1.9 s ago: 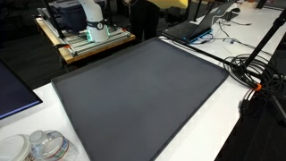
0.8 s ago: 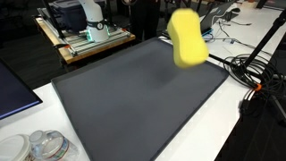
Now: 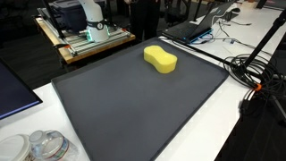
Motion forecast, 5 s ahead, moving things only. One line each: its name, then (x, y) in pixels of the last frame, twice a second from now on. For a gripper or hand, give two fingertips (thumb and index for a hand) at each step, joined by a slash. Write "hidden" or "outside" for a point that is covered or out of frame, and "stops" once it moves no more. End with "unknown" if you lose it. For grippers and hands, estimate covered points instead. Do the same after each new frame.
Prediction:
gripper: outside/(171, 11) outside/(173, 6) (176, 4)/(173, 6) (169, 8)/(171, 11) (168, 15)/(173, 17) (181, 19)/(187, 21) (187, 27)/(192, 30) (183, 26)/(187, 30) (177, 24)/(181, 28) (169, 20)/(174, 23) (161, 20)/(168, 20)

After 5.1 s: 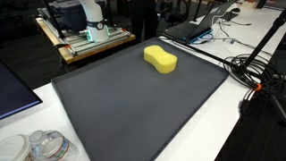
hand on the right: outside outside outside outside outside outside outside outside (164, 11)/(169, 19) (160, 1)/(164, 5) (165, 2)/(170, 5)
gripper: (159, 21)/(167, 20) (146, 22)/(155, 19) (138, 22)/(149, 17) (135, 23)/(146, 17) (135, 26)/(147, 17) (141, 33)/(152, 22) (150, 39)/(161, 26) (164, 43)/(173, 29) (171, 49)/(176, 35) (184, 50)/(183, 37) (189, 50)/(183, 37)

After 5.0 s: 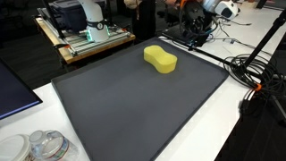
yellow sponge: (160, 59) (160, 59) (160, 59) (160, 59) (160, 59) (160, 59) (160, 59) (160, 59) (160, 59) (163, 59) (168, 52)
hand on the left: (137, 4)/(134, 9) (135, 3)/(132, 6) (133, 1)/(130, 4) (131, 0)/(129, 2) (132, 1)/(130, 3) (131, 1)/(129, 3) outside outside outside outside outside
gripper: (189, 50)/(183, 37) (194, 47)/(186, 36) (196, 43)/(188, 33) (189, 38)/(183, 30) (177, 34)/(177, 27) (161, 38)/(167, 31) (145, 47)/(154, 40) (142, 52)/(151, 44) (145, 56)/(151, 50) (149, 54)/(151, 52) (155, 46)/(156, 45)

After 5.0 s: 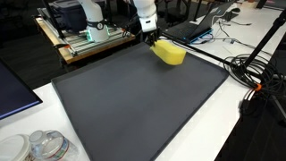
yellow sponge: (168, 52) (167, 39) (164, 22) (164, 4) (157, 7) (135, 48) (120, 58) stops
gripper: (155, 46)/(156, 45) (151, 35)/(152, 34) (146, 16)/(147, 16) outside outside outside outside outside (131, 4)/(144, 11) (133, 16)/(145, 22) (134, 21)/(144, 29)

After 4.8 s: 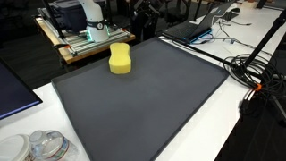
hand on the left: (130, 0)/(128, 2) outside (128, 0)/(126, 2) (129, 1)/(127, 3) (131, 1)/(128, 3) (131, 1)/(129, 4) (131, 1)/(129, 5) outside outside outside (128, 6)/(125, 11)
hand on the right: outside outside outside outside outside outside (156, 5)/(159, 11) (148, 8)/(152, 15) outside outside (151, 0)/(152, 2)
gripper: (134, 20)/(145, 27) (133, 24)/(142, 31) (132, 29)/(139, 35) (135, 30)/(142, 37) (143, 28)/(151, 35) (148, 32)/(159, 37) (147, 37)/(160, 38) (144, 44)/(158, 40) (133, 51)/(149, 43) (122, 56)/(139, 45) (112, 62)/(127, 49)

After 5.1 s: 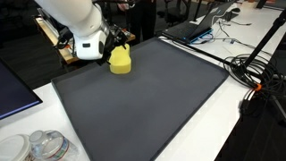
hand on the left: (128, 6)/(125, 11) (125, 4)/(123, 7) (123, 1)/(121, 5) (123, 1)/(121, 3) (123, 1)/(121, 3) (124, 1)/(123, 3) (125, 0)/(124, 3) (126, 1)/(125, 3) (128, 1)/(125, 3) (128, 1)/(126, 4) (129, 3)/(126, 7)
gripper: (110, 62)/(124, 49) (102, 61)/(114, 47) (96, 60)/(107, 47) (92, 59)/(102, 47) (87, 56)/(97, 45) (86, 49)/(98, 40) (85, 41)/(99, 33) (96, 31)/(112, 25) (105, 35)/(120, 30) (104, 46)/(119, 41) (106, 55)/(120, 50)

